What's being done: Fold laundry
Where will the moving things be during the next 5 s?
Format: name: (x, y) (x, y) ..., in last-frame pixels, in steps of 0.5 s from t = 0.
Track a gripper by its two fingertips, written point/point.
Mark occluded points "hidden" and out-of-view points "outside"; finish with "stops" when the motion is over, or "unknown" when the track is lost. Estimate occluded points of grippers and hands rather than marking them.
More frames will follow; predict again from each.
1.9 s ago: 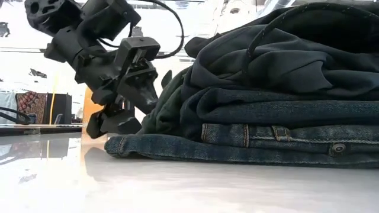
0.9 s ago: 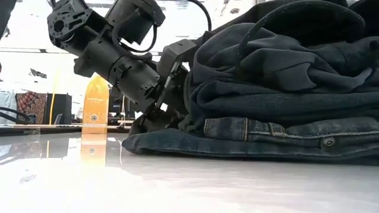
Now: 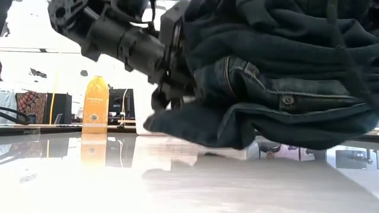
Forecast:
stack of folded dark clothes: (278, 62) (264, 33) (239, 34) (214, 35) (189, 36) (192, 56) (199, 71) (197, 81) (194, 87) (193, 93) (193, 94)
left gripper: (228, 89)/(219, 102) (214, 47)/(208, 58) (201, 50)/(195, 58) (187, 52)/(182, 58) (173, 54)/(168, 59) (168, 70)/(163, 73) (169, 73)/(161, 75) (172, 67)/(165, 67) (166, 60)/(161, 61) (162, 64)/(156, 65) (153, 57)/(146, 59)
right gripper: outside (308, 38)/(311, 50) (274, 43)/(277, 53) (240, 48)/(243, 55) (206, 53)/(210, 58) (213, 67)/(218, 71) (230, 70)/(237, 74) (238, 64)/(243, 66) (226, 58)/(231, 60) (198, 67)/(207, 71) (194, 56)/(210, 65)

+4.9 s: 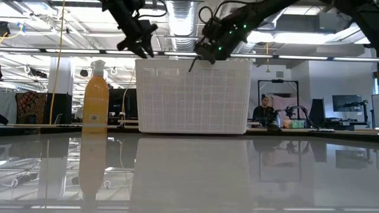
left gripper: (153, 57)/(146, 59) outside outside (123, 4)/(120, 4) (117, 7)/(113, 7) (115, 9)/(110, 9) (114, 10)/(109, 10) (113, 10)/(109, 10) (116, 12)/(112, 11) (121, 13)/(117, 12) (120, 24)/(119, 27)
right gripper: (195, 55)/(212, 64) (191, 60)/(204, 67) (193, 55)/(199, 58) outside (210, 60)/(214, 63) (203, 61)/(210, 63) (195, 62)/(204, 64) (186, 63)/(199, 64) (214, 45)/(224, 45) (251, 22)/(256, 21) (254, 33)/(257, 34)

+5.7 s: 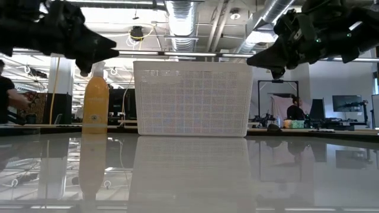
left gripper: (117, 44)/(120, 53) (108, 45)/(112, 55) (100, 45)/(104, 56) (98, 45)/(102, 57) (97, 56)/(101, 67) stops
right gripper: (246, 60)/(247, 63) (266, 64)/(267, 67) (286, 67)/(287, 71) (295, 61)/(296, 64) stops

